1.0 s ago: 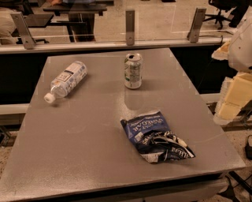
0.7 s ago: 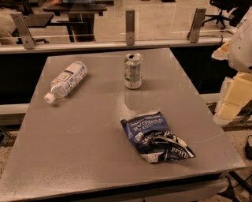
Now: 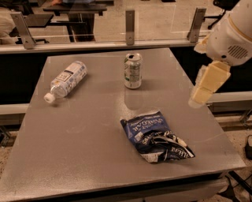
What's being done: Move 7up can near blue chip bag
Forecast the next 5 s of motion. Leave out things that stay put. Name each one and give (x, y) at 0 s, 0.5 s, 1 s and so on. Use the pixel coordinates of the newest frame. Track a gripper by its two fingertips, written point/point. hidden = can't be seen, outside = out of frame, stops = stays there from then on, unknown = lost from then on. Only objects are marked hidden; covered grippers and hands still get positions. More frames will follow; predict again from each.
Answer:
7up can: (133, 71) (133, 71) (133, 71) (133, 71) (133, 71) (133, 71) (133, 71) (135, 76) (137, 81) (137, 87) (138, 92)
robot gripper: (194, 105)/(196, 49) (173, 94)/(181, 48) (152, 87)/(165, 50) (136, 83)/(148, 54) (129, 82)/(139, 59) (126, 79)/(133, 62) (128, 76)/(132, 66) (130, 81)/(134, 70) (132, 86)/(137, 75) (133, 92)/(137, 80) (134, 98)/(138, 85)

